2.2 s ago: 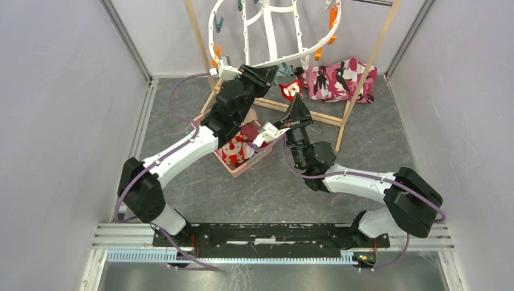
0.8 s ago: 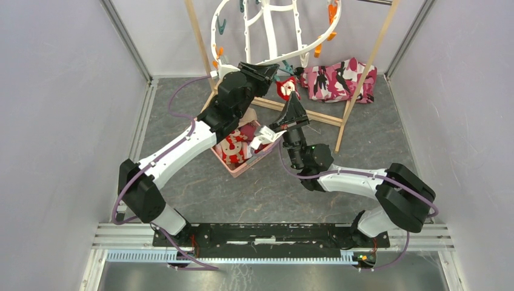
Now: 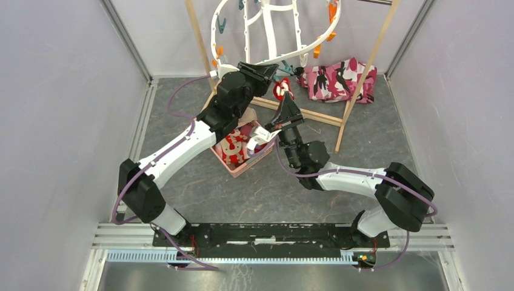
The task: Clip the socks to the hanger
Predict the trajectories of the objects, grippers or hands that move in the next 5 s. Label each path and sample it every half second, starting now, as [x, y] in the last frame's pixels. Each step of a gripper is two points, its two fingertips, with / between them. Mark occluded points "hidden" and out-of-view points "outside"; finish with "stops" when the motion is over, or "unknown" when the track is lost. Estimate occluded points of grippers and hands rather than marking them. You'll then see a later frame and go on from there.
red Santa sock: [283, 90] [281, 89] [279, 90] [279, 90] [280, 91] [280, 93] [270, 94] [258, 94] [267, 99] [264, 93] [274, 95]
red Santa sock: hidden hidden hidden hidden hidden hidden hidden [222, 90] [228, 101] [230, 103] [234, 103]
white round clip hanger: [276, 16] [275, 16] [275, 16] [275, 17] [272, 16] [268, 17] [265, 17] [262, 16] [263, 19] stops
robot's left gripper: [274, 70]/[276, 66] [275, 71]/[276, 67] [274, 72]/[276, 68] [274, 73]/[276, 69] [273, 76]/[276, 70] [270, 92]/[279, 78] [256, 99]/[270, 87] [236, 99]/[252, 97] [240, 96]/[253, 98] [251, 90]/[261, 92] [252, 90]/[258, 92]
robot's right gripper: [284, 92]/[284, 92] [281, 89]/[281, 89] [280, 92]/[280, 92] [278, 89]/[278, 89] [280, 92]/[280, 92] [279, 94]/[279, 94] [271, 104]/[278, 93] [265, 119]/[275, 98] [277, 107]/[293, 86] [276, 109]/[289, 87] [268, 97]/[281, 75]

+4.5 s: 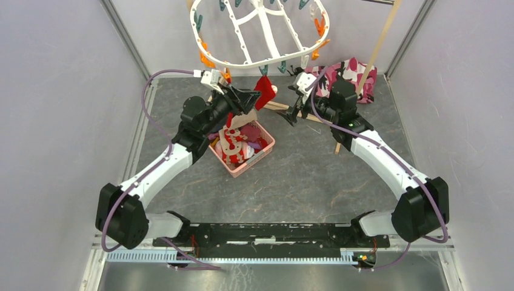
red Santa sock: [264, 92] [274, 95] [276, 95] [276, 93] [276, 95] [271, 100] stops
robot's left gripper: [251, 90]/[260, 92] [252, 90]/[258, 92] [252, 91]/[259, 93] [259, 85]/[268, 93] [261, 84]/[272, 96] [265, 79]/[275, 91] [272, 87]/[272, 87] stops
robot's right gripper: [277, 110]/[289, 87] [268, 97]/[282, 75] [277, 90]/[279, 87] [287, 82]/[287, 82] [282, 89]/[282, 89] [281, 90]/[281, 90] [280, 89]/[280, 89] [279, 92]/[282, 78] [268, 83]/[274, 68] [260, 78]/[268, 65] [258, 73]/[264, 67]

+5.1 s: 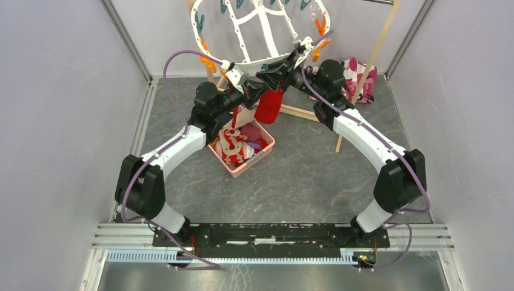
red Santa sock: [270, 102] [268, 101] [266, 100] [265, 101] [264, 101] [263, 100] [263, 101] [278, 83] [274, 96] [283, 92] [283, 94]
red Santa sock: [235, 104] [235, 104] [234, 104] [232, 98] [232, 96] [233, 98] [236, 98] [245, 100] [248, 98] [247, 104] [252, 102]
robot's left gripper: [270, 85]/[270, 85] [270, 85]/[270, 85] [267, 84]/[267, 84] [264, 84]/[264, 84] [264, 83]/[264, 83] [263, 82]/[263, 82] [262, 81]/[263, 83] [255, 87]/[262, 92] [245, 113]/[255, 124] [214, 134]/[232, 133] [220, 144]/[226, 142]
robot's right gripper: [258, 73]/[263, 67] [258, 68]/[260, 66] [260, 68]/[262, 65] [261, 67]/[263, 65] [260, 68]/[262, 66] [259, 70]/[262, 66] [257, 79]/[267, 66] [273, 99]/[285, 78] [296, 119]/[307, 98] [309, 139]/[319, 119] [320, 150]/[331, 131]

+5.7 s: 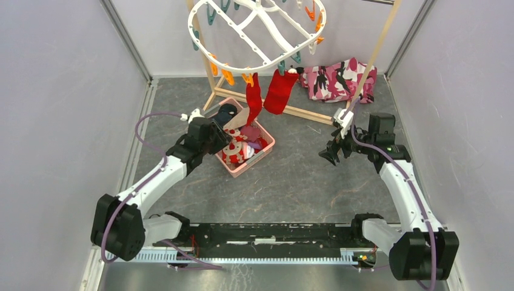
beige and red reindeer sock: [239, 135] [239, 135] [239, 135] [239, 135] [238, 135] [236, 135] [233, 136] [231, 138] [229, 135] [227, 135] [255, 157]
robot's left gripper: [224, 142]/[231, 138] [229, 136]/[229, 136] [227, 132]/[227, 132] [226, 137]/[230, 133] [229, 140]/[233, 137] [230, 137]/[232, 135] [232, 135]/[232, 135] [223, 123]/[223, 123] [217, 110]/[217, 110] [214, 112]/[214, 112] [238, 133]/[238, 133]
robot's right gripper: [319, 153]/[331, 135] [321, 154]/[333, 136] [320, 154]/[332, 136] [320, 154]/[332, 136] [320, 154]/[332, 136] [320, 154]/[332, 136] [320, 154]/[331, 137] [320, 154]/[331, 137] [319, 155]/[330, 137] [320, 165]/[326, 142] [323, 179]/[320, 153]

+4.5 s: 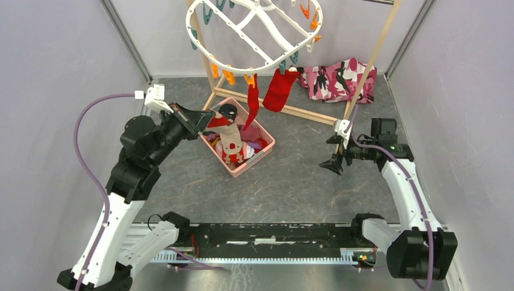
beige and red reindeer sock: [227, 136] [253, 156] [281, 178] [285, 169] [288, 160] [290, 160] [293, 161] [297, 164] stops
robot's left gripper: [214, 112]/[214, 112] [237, 131]/[237, 131] [277, 166]/[277, 166] [282, 154]/[282, 154] [287, 147]/[287, 147] [287, 144]/[287, 144] [278, 150]/[283, 145] [259, 151]/[269, 170] [281, 156]/[287, 179] [292, 157]/[296, 182] [299, 157]/[301, 180]
robot's right gripper: [320, 164]/[326, 142] [323, 179]/[320, 153] [318, 182]/[313, 156] [318, 182]/[314, 156] [304, 173]/[302, 148] [296, 158]/[296, 152] [300, 156]/[300, 156] [311, 163]/[311, 163] stops

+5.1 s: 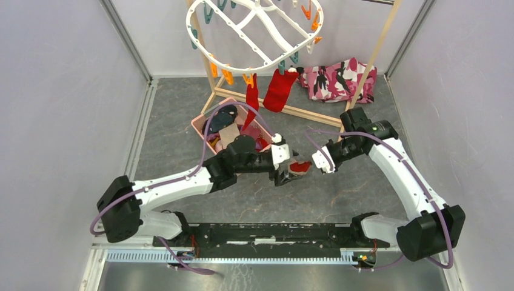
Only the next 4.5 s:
beige and red reindeer sock: [299, 167] [299, 168] [299, 168] [298, 170] [292, 172] [287, 166] [280, 160] [276, 153] stops
robot's left gripper: [299, 156]/[302, 176] [300, 157]/[302, 167] [300, 162]/[300, 162] [300, 163]/[300, 163] [293, 162]/[293, 162] [286, 156]/[286, 156] [278, 149]/[278, 149] [275, 143]/[275, 143] [274, 141]/[274, 141] [272, 140]/[272, 140]
robot's right gripper: [309, 163]/[309, 163] [308, 162]/[308, 162] [308, 162]/[308, 162] [310, 164]/[306, 152] [317, 151]/[315, 129] [315, 140]/[315, 113] [307, 110]/[315, 85] [298, 73]/[309, 58] [288, 72]/[299, 59] [285, 64]/[297, 52]

